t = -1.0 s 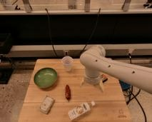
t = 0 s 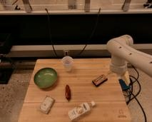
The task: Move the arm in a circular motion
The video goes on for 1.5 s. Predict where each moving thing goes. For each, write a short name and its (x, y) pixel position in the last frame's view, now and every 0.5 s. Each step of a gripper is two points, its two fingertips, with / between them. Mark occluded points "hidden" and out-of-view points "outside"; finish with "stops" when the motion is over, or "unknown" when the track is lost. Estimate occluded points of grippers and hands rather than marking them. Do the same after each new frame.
robot's right gripper: (125, 85)/(106, 78) (116, 80)/(99, 75) (108, 80)/(92, 76) (103, 82)/(86, 79)

